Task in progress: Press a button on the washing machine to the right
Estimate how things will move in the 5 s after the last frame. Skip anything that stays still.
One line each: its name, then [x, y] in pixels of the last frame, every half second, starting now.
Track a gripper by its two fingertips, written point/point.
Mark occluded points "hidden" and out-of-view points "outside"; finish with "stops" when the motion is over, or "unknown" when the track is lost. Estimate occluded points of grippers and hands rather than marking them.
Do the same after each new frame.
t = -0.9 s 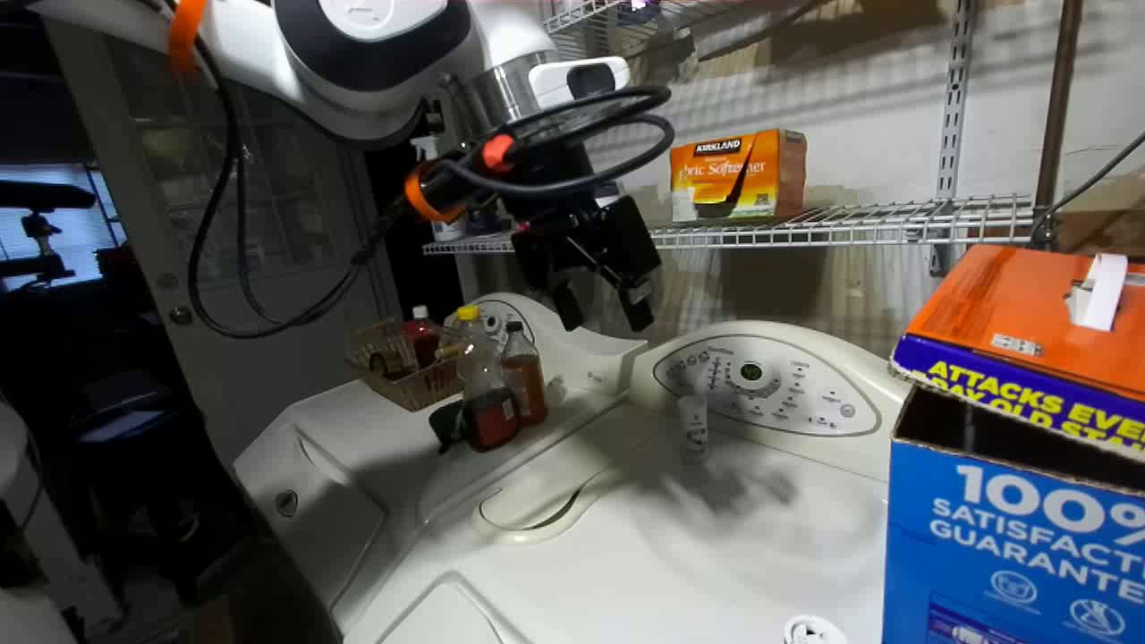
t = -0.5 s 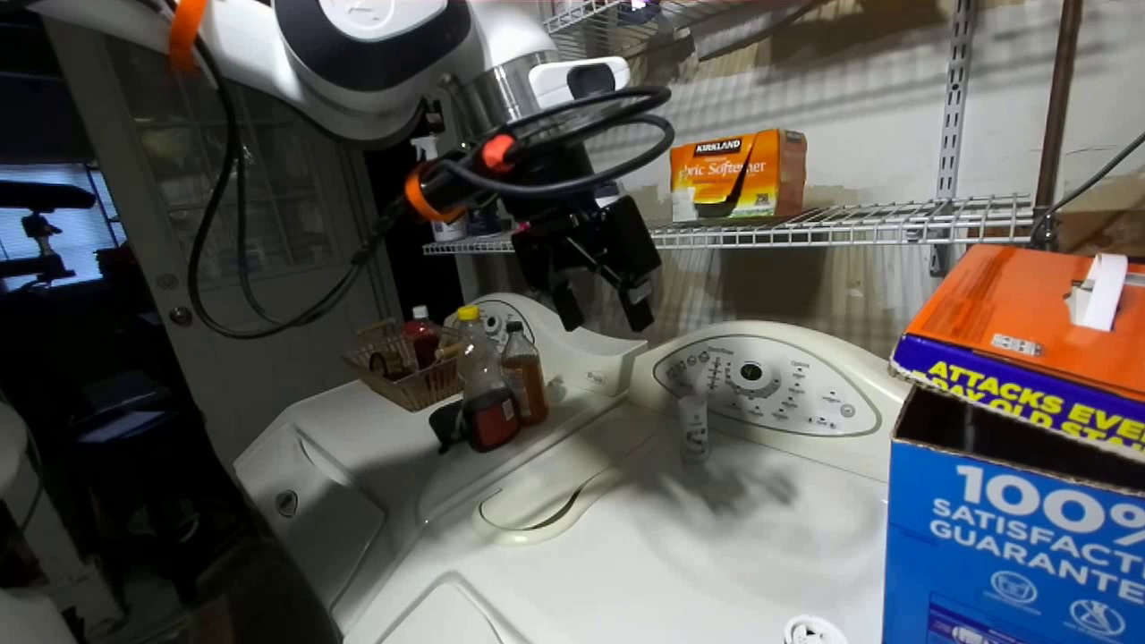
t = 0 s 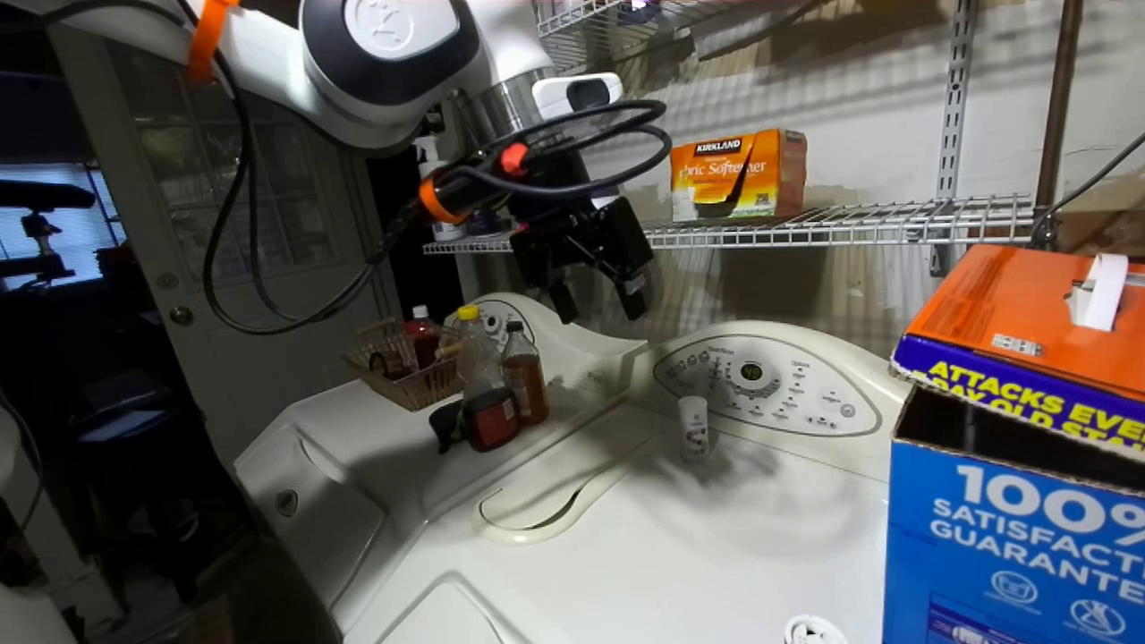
gripper: [639, 317]/[577, 321] [643, 308]/[596, 310] [663, 336]/[646, 336] [682, 347]/[681, 347] [687, 351]/[687, 351] [697, 359]/[697, 359] [704, 364]/[704, 364] stops

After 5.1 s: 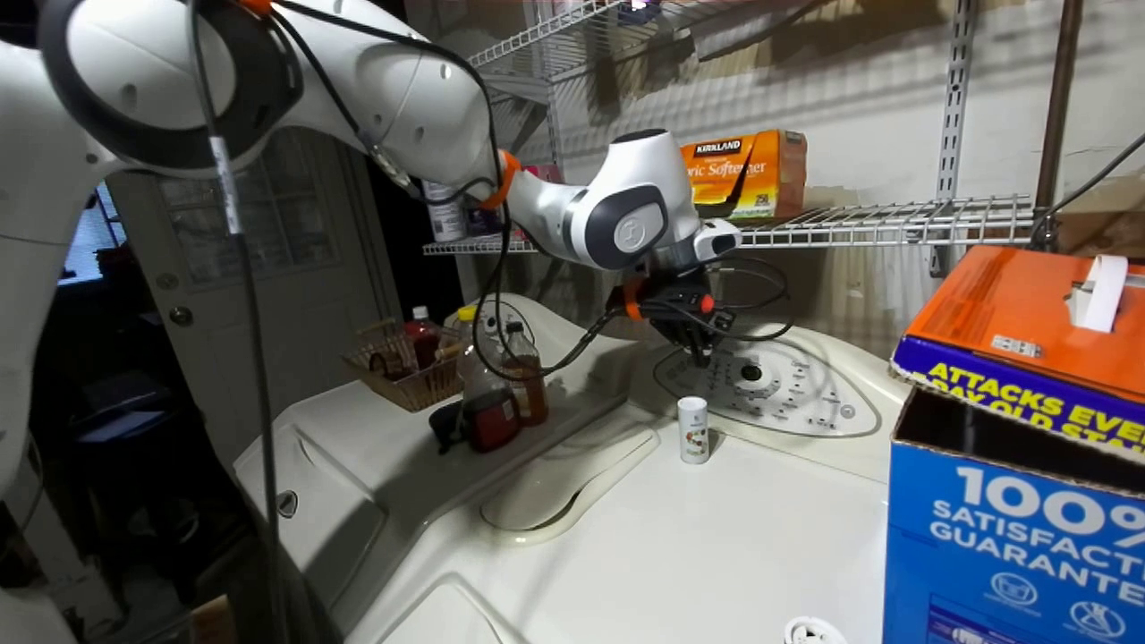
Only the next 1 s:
gripper: [706, 364]/[702, 364] [660, 353]/[621, 348] [591, 336]/[522, 320]

